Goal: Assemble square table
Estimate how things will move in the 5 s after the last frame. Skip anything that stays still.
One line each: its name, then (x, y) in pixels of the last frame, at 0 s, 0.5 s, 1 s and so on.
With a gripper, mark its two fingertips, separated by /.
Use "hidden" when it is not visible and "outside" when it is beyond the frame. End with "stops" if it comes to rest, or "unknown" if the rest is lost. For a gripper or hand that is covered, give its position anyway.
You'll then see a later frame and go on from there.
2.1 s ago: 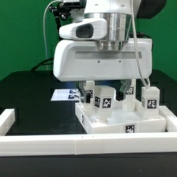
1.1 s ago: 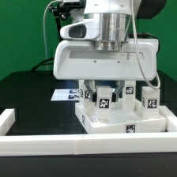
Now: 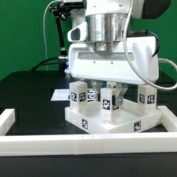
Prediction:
white table leg: (109, 105) (115, 106) (116, 106) (116, 106) (116, 106) (115, 106) (113, 106) (112, 106) (113, 106) (116, 106) (118, 107)
white square tabletop with legs: (113, 116) (112, 116) (112, 116) (112, 116) (112, 116) (112, 116) (111, 116) (111, 116) (110, 116) (108, 116) (108, 116)
gripper: (103, 102)/(114, 104) (103, 101)/(121, 105) (107, 102)/(138, 104) (103, 103)/(135, 103) (98, 104)/(127, 103) (102, 104)/(120, 103) (104, 104)/(117, 104) (104, 105)/(118, 105) (106, 105)/(119, 106) (112, 105)/(123, 106) (109, 104)/(134, 106)

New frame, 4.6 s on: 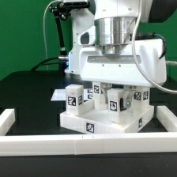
white table leg: (117, 106) (118, 107) (119, 107) (120, 107) (121, 107) (121, 107) (122, 107) (123, 107) (127, 108) (129, 108) (129, 108)
gripper: (113, 105)/(123, 107) (109, 103)/(138, 106) (108, 104)/(141, 103) (108, 104)/(138, 102) (111, 104)/(130, 103) (114, 104)/(127, 103) (113, 104)/(128, 104) (116, 104)/(129, 105) (121, 103)/(131, 105) (116, 102)/(142, 105) (117, 103)/(149, 103)

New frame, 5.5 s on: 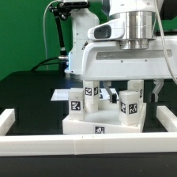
white table leg: (129, 108) (129, 108) (132, 108) (133, 109) (134, 109) (136, 109) (141, 109) stops
white square tabletop with legs: (106, 118) (106, 118) (106, 118) (107, 119) (110, 120) (111, 120) (114, 120) stops
gripper: (117, 103)/(149, 101) (122, 103)/(143, 102) (125, 103)/(139, 102) (124, 103)/(139, 103) (127, 103)/(140, 104) (131, 103)/(140, 104) (141, 103)/(141, 105) (141, 100)/(150, 106) (133, 102)/(157, 104) (128, 103)/(160, 104) (129, 103)/(156, 103)

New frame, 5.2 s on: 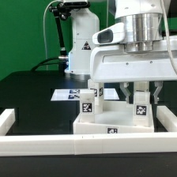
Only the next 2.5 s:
white square tabletop with legs: (114, 119) (115, 120) (115, 120) (117, 119) (118, 118) (119, 116)
gripper: (132, 103)/(153, 103) (135, 103)/(150, 103) (139, 102)/(150, 104) (143, 102)/(151, 104) (148, 101)/(150, 104) (150, 101)/(145, 104)

